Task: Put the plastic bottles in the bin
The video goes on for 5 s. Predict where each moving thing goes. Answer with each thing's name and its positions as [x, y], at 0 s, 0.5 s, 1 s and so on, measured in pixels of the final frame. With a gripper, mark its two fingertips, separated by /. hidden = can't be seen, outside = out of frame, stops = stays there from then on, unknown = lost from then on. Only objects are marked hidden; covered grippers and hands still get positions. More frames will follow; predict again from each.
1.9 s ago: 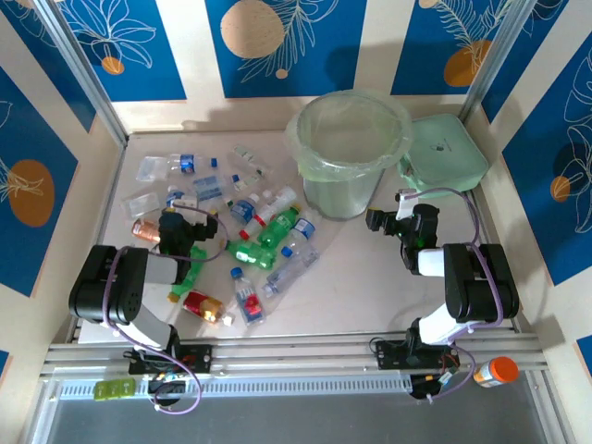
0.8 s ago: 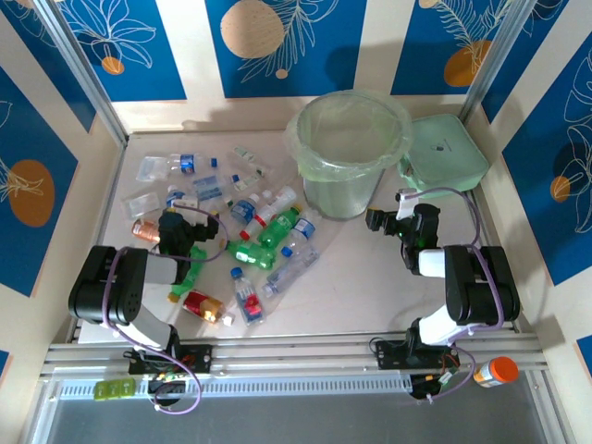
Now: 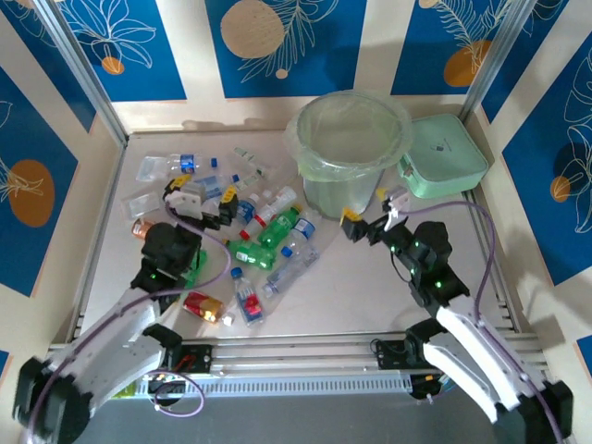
amber bottle with red label: [206, 308] [206, 308] [206, 308] [206, 308] [204, 316] [209, 285] [257, 243] [283, 211] [284, 189] [281, 171] [276, 176]
robot's left gripper: [190, 177]/[228, 185] [175, 212]/[210, 209] [167, 294]/[194, 265] [190, 321]/[206, 287] [194, 331]/[205, 308] [200, 289]/[211, 273] [272, 200]/[280, 201] [289, 209]/[292, 227] [288, 196]/[293, 212] [289, 161]/[285, 165] [284, 164]/[279, 170]
robot's right gripper: [347, 207]/[378, 191] [357, 228]/[387, 214] [339, 247]/[369, 248] [337, 256]/[365, 260] [348, 248]/[376, 254] [345, 241]/[373, 244] [316, 214]/[339, 208] [301, 182]/[322, 168] [300, 203]/[320, 186] [304, 214]/[307, 204] [297, 202]/[303, 194]

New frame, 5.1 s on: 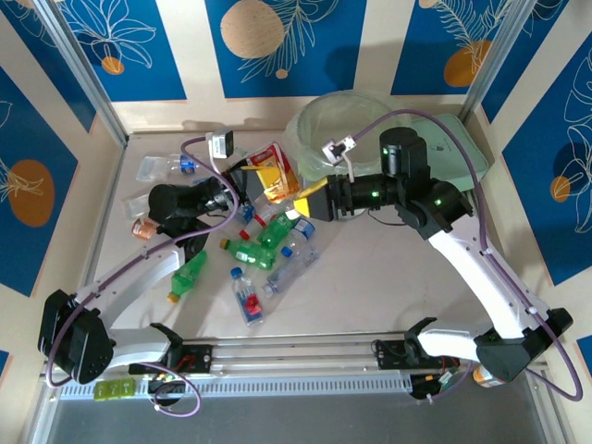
amber bottle with red label: [276, 177] [276, 177] [336, 112] [345, 110] [343, 123] hidden hidden hidden hidden hidden hidden
robot's left gripper: [284, 164]/[278, 171] [284, 164]/[278, 171] [229, 160]/[245, 177] [196, 192]/[229, 198] [184, 193]/[220, 199] [174, 194]/[212, 200] [171, 195]/[211, 199] [164, 204]/[203, 195] [141, 238]/[165, 210] [134, 239]/[148, 210] [148, 246]/[161, 219]
robot's right gripper: [295, 205]/[300, 196] [286, 211]/[288, 207] [332, 150]/[338, 149] [345, 136]/[354, 137] [341, 154]/[350, 155] [340, 159]/[354, 159] [343, 145]/[359, 146] [344, 165]/[360, 163] [355, 220]/[369, 219] [361, 225]/[376, 224] [370, 221]/[386, 221]

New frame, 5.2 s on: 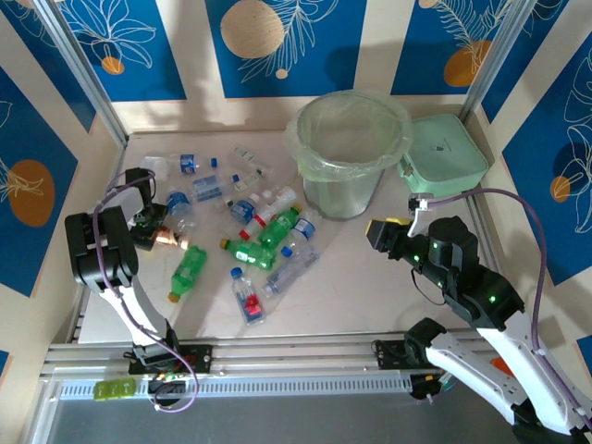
brown coffee bottle: [159, 234] [187, 214] [216, 192] [263, 186] [302, 182] [323, 156] [343, 130] [359, 114] [343, 128] [334, 147] hidden
robot's left gripper: [149, 245]/[160, 222] [143, 233]/[150, 216] [199, 186]/[210, 173] [285, 165]/[287, 162] [310, 165]/[306, 166] [313, 164]/[307, 166] [242, 147]/[254, 151] [222, 186]/[247, 192] [227, 195]/[251, 200] [225, 198]/[250, 201] [211, 202]/[240, 201]
robot's right gripper: [372, 220]/[388, 219] [375, 217]/[391, 217] [354, 221]/[370, 220] [318, 209]/[332, 200] [298, 206]/[305, 199] [299, 200]/[302, 197] [333, 147]/[339, 148] [350, 125]/[359, 129] [336, 140]/[347, 142] [330, 157]/[348, 158] [335, 141]/[355, 142]

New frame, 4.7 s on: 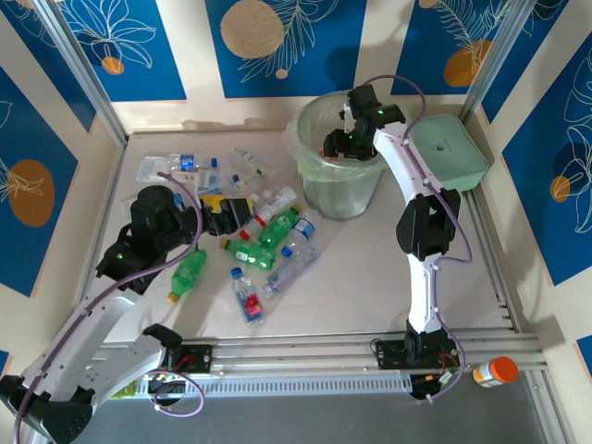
clear bottle with red flower label: [248, 297] [248, 297] [248, 297] [248, 297] [248, 297] [248, 297] [245, 294] [239, 276] [262, 232] [280, 220] [278, 222]
green bottle with yellow cap: [250, 253] [250, 253] [250, 253] [250, 253] [250, 253] [250, 251] [246, 251] [242, 259] [237, 271] [237, 271] [240, 265]
robot's left gripper: [225, 198]/[250, 201] [196, 208]/[227, 205] [237, 251]/[264, 261] [221, 267]/[254, 269] [220, 279]/[246, 268] [231, 276]/[246, 268] [231, 272]/[238, 268] [230, 234]/[238, 232] [253, 188]/[257, 190] [272, 171]/[270, 174] [271, 174]/[267, 178]
robot's right gripper: [331, 154]/[350, 156] [342, 125]/[363, 126] [348, 185]/[368, 183] [350, 205]/[370, 203] [353, 210]/[372, 208] [353, 210]/[372, 208] [354, 209]/[373, 207] [332, 215]/[351, 209] [310, 206]/[327, 200] [297, 216]/[308, 204] [276, 222]/[283, 212]

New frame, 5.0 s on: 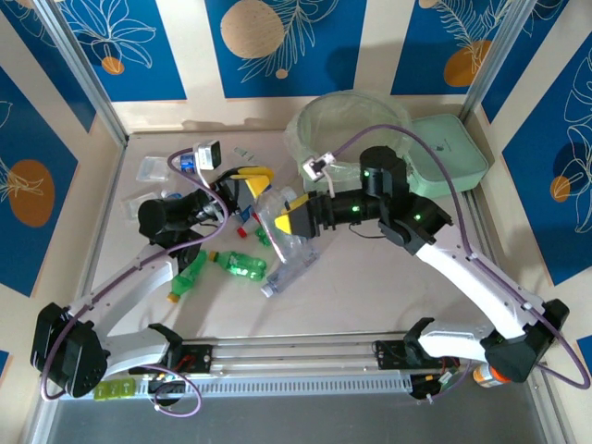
clear bottle with red flower label: [278, 222] [276, 222] [312, 168] [352, 111] [345, 130] [339, 159] hidden hidden hidden hidden hidden
robot's left gripper: [271, 174]/[267, 178] [270, 175]/[267, 180] [232, 174]/[238, 193] [213, 207]/[238, 216] [212, 215]/[238, 225] [212, 215]/[239, 227] [209, 214]/[237, 225] [191, 227]/[227, 223] [203, 266]/[224, 237] [216, 270]/[232, 241] [228, 274]/[238, 255]
robot's right gripper: [276, 221]/[283, 211] [268, 227]/[270, 220] [290, 194]/[296, 190] [339, 116]/[352, 117] [336, 135]/[349, 135] [331, 149]/[350, 149] [336, 139]/[358, 139] [319, 162]/[342, 157] [320, 219]/[341, 213] [337, 224]/[358, 218] [335, 220]/[356, 213]

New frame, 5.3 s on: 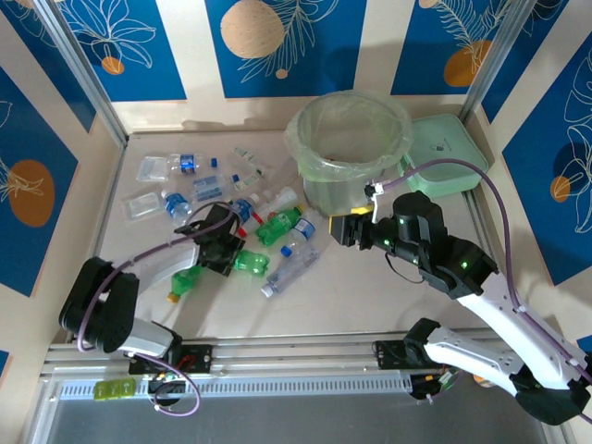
green bottle with yellow cap: [242, 260] [255, 229] [268, 224] [271, 229] [271, 229] [310, 169] [337, 132] [343, 143] [344, 163] stops
robot's left gripper: [231, 266]/[239, 250] [254, 212]/[264, 204] [272, 206]/[275, 213] [277, 208]/[278, 217] [276, 206]/[278, 221] [197, 189]/[228, 192] [199, 207]/[234, 212] [196, 210]/[231, 218] [194, 211]/[230, 219] [204, 213]/[238, 222] [189, 224]/[226, 225]
robot's right gripper: [333, 217]/[353, 210] [329, 217]/[349, 211] [290, 230]/[305, 221] [271, 241]/[276, 231] [271, 240]/[274, 234] [305, 184]/[314, 182] [339, 118]/[355, 120] [335, 156]/[352, 155] [331, 153]/[356, 152] [340, 128]/[365, 128] [355, 180]/[378, 179]

